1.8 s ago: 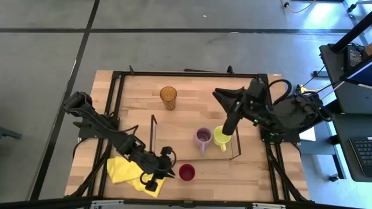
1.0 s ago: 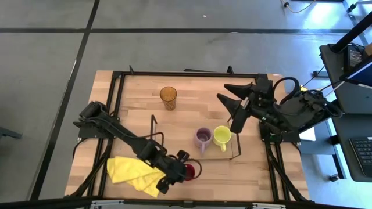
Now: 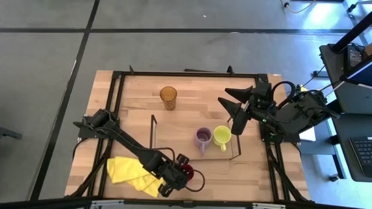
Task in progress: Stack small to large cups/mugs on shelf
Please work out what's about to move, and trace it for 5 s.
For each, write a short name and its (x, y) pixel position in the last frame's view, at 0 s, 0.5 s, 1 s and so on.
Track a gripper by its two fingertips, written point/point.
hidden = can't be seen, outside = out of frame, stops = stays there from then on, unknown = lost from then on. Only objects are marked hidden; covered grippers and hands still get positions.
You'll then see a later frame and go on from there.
small red cup: (185, 172) (185, 153) (186, 140) (185, 142) (182, 140) stops
robot's left gripper: (184, 177)/(182, 181) (184, 166)/(184, 166) (185, 150)/(185, 150) (186, 152)/(186, 152) (183, 147)/(183, 147) (184, 146)/(184, 147) (183, 144)/(183, 146) (174, 120)/(174, 123) (169, 106)/(169, 109) (167, 100)/(166, 103) (169, 99)/(169, 102)
robot's right gripper: (219, 99)/(225, 90) (220, 97)/(227, 89) (224, 95)/(231, 87) (226, 99)/(232, 90) (226, 99)/(232, 90) (226, 99)/(232, 90) (226, 99)/(232, 91) (226, 99)/(232, 91) (227, 93)/(235, 87) (226, 88)/(235, 82) (227, 89)/(235, 83)

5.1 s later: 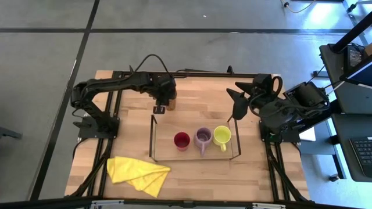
amber tumbler: (169, 98) (167, 97) hidden hidden (162, 145) (163, 141) stops
robot's left gripper: (168, 99)/(168, 102) (166, 103)/(166, 104) (163, 109)/(163, 109) (159, 138)/(159, 138) (161, 156)/(161, 156) (163, 150)/(163, 151) (163, 150)/(163, 151) (163, 151)/(162, 153) (170, 142)/(169, 145) (167, 155)/(166, 158) (176, 119)/(175, 121)
robot's right gripper: (227, 90)/(235, 84) (227, 89)/(236, 83) (229, 89)/(237, 83) (229, 90)/(237, 84) (228, 94)/(236, 88) (229, 96)/(236, 91) (229, 97)/(236, 91) (228, 97)/(235, 91) (226, 109)/(232, 102) (226, 144)/(228, 132) (235, 144)/(230, 131)

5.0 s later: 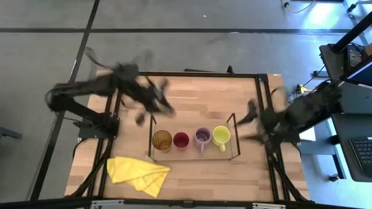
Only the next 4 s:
robot's left gripper: (176, 119)/(175, 121) (158, 92)/(158, 94) (149, 95)/(149, 97) (148, 106)/(147, 107) stops
robot's right gripper: (235, 144)/(230, 131) (249, 120)/(247, 109) (248, 126)/(246, 115) (243, 127)/(241, 117) (240, 123)/(239, 113) (238, 118)/(239, 109) stops

